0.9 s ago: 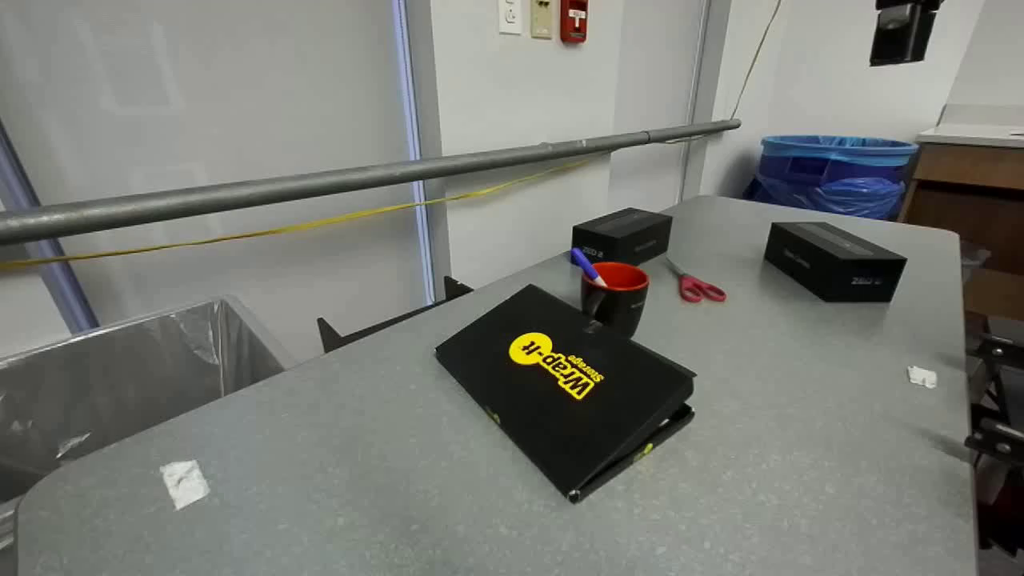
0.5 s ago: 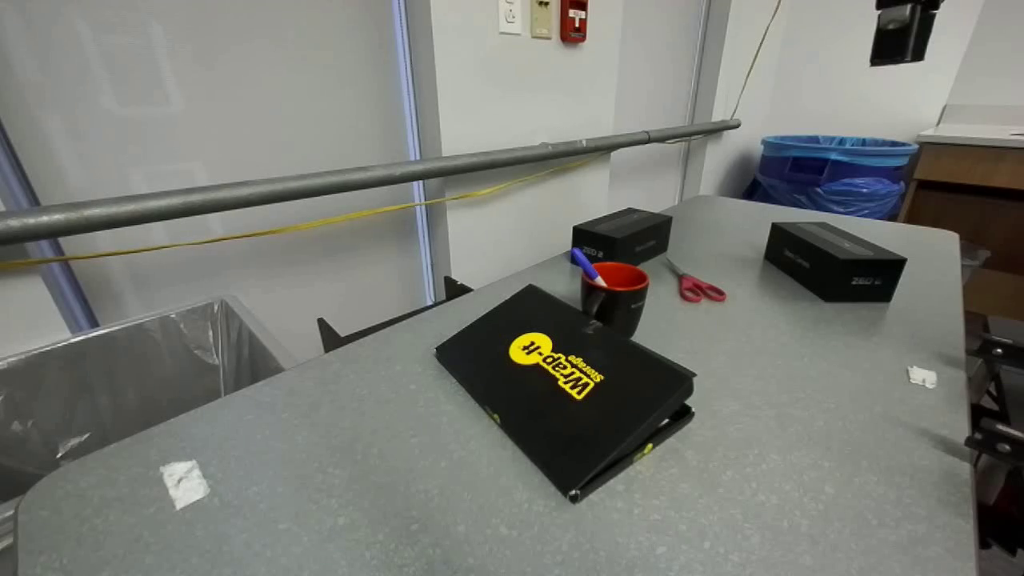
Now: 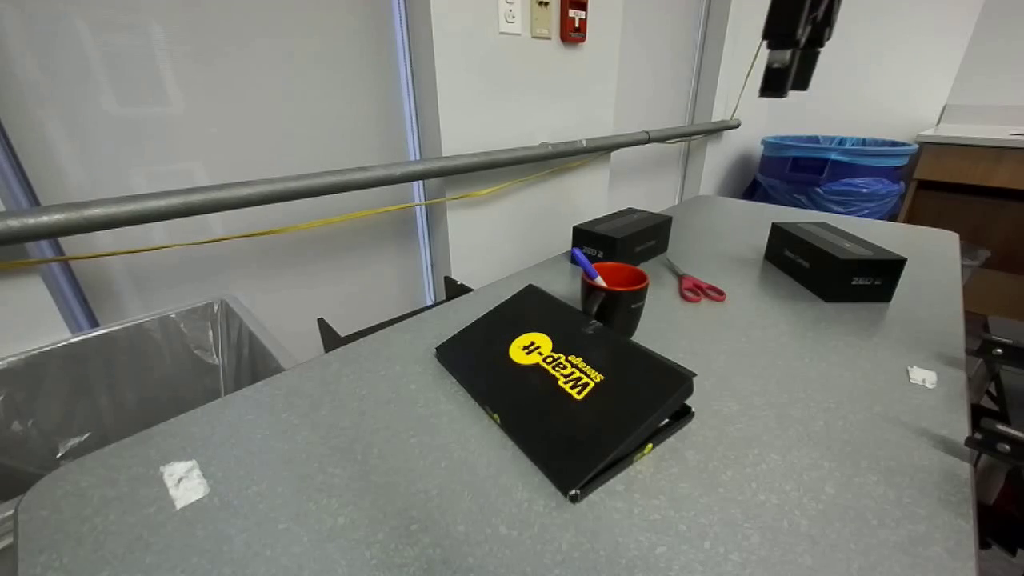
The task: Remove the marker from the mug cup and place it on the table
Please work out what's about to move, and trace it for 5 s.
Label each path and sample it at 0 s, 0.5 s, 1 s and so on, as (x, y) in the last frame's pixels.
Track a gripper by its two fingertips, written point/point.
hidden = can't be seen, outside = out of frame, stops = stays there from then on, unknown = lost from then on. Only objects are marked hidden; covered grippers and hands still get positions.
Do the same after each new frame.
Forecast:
black robot gripper: (773, 98)/(797, 90) (689, 140)/(719, 130) (650, 173)/(677, 158) (615, 206)/(639, 186) (579, 238)/(600, 213) (574, 247)/(593, 223) (576, 267)/(596, 243) (573, 271)/(592, 248) (576, 273)/(592, 254) (579, 268)/(586, 260) (578, 263)/(584, 255)

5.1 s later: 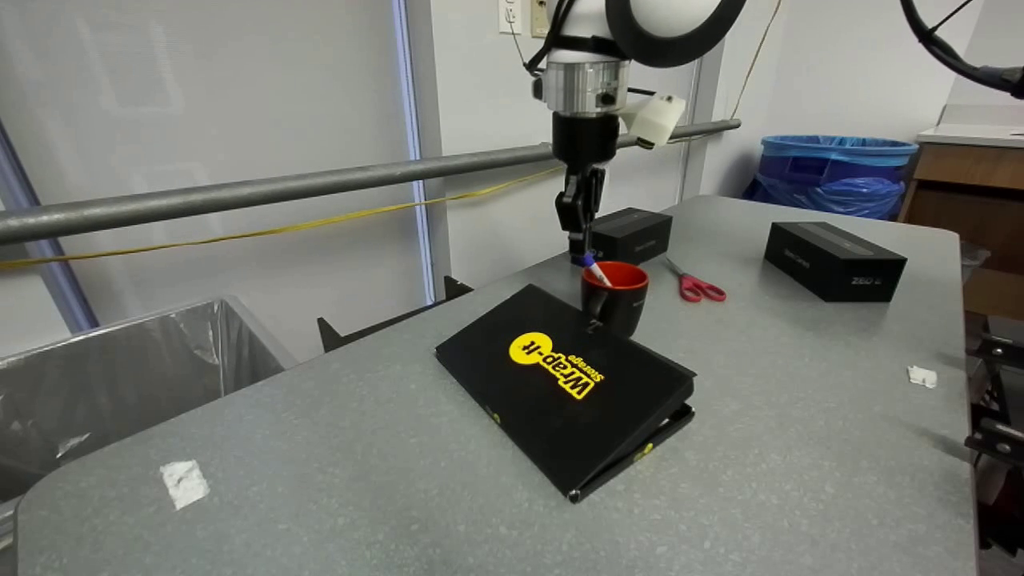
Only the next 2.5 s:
white marker with blue cap: (603, 278) (673, 236) (797, 257) (780, 325) (757, 335) (757, 334)
black robot gripper: (578, 262)/(584, 254) (641, 210)/(647, 205) (753, 237)/(758, 230) (737, 314)/(744, 304) (704, 326)/(716, 309) (691, 322)/(707, 298)

